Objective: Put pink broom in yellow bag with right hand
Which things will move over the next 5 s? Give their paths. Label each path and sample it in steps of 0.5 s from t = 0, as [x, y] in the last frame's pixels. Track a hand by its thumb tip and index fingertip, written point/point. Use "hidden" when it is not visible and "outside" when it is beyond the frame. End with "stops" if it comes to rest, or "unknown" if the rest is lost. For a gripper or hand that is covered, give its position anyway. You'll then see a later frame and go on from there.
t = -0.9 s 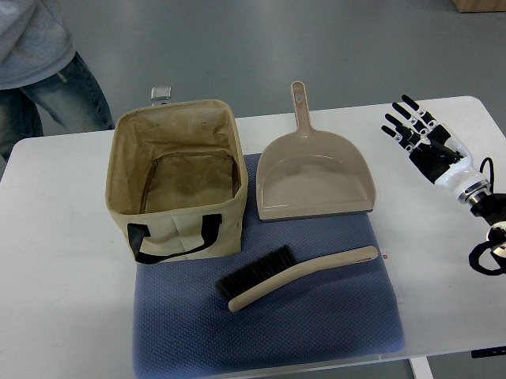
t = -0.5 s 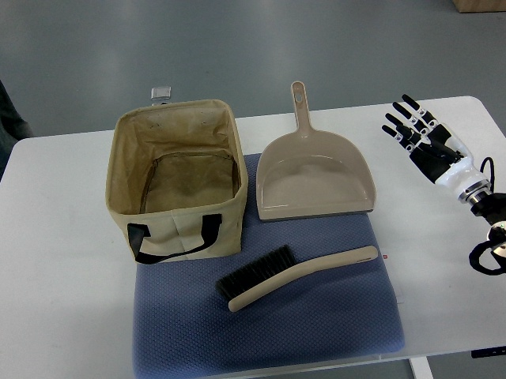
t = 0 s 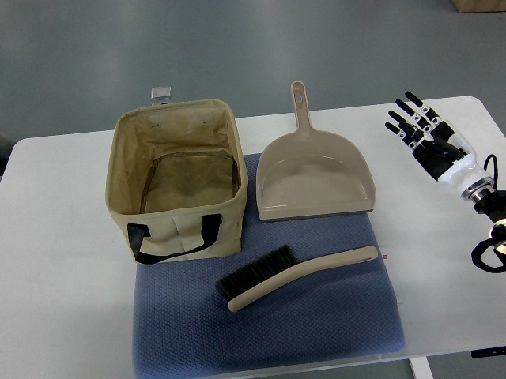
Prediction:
white and black robot hand: [423, 135]/[386, 124] [427, 137]/[389, 126] [428, 136]/[391, 125] [425, 137]/[387, 126] [402, 150]/[368, 135] [350, 197]/[342, 158] [348, 255]/[309, 201] [343, 274]/[306, 242] [331, 273]/[302, 252] [328, 271]/[304, 256] [327, 254]/[310, 243]

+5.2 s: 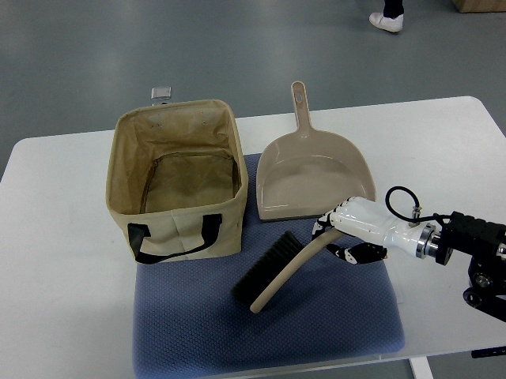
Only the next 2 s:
pink broom with black bristles: [285, 265] [314, 152] [273, 87] [217, 124] [193, 151]
white and black robot hand: [327, 247]/[312, 238] [360, 138]/[347, 128] [324, 68]/[310, 56] [263, 95]/[246, 85] [266, 112]/[235, 63]

